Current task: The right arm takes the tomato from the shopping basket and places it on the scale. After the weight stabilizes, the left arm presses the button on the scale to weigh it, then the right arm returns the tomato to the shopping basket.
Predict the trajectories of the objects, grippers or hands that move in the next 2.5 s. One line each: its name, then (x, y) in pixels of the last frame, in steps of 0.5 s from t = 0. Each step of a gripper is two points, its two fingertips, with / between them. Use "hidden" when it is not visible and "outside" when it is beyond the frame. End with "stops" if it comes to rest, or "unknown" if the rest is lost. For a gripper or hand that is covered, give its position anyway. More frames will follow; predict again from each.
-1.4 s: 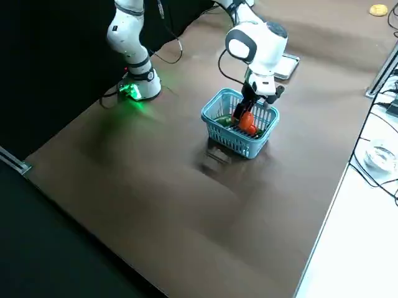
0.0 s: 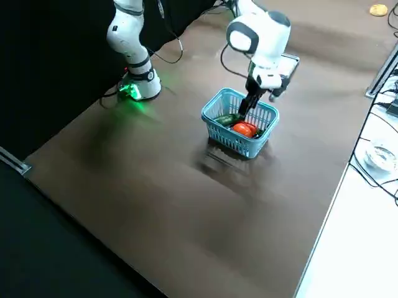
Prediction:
robot's right gripper: (243, 118)/(252, 107) (248, 73)/(259, 60) (251, 37)/(263, 23) (242, 40)/(254, 26) stops

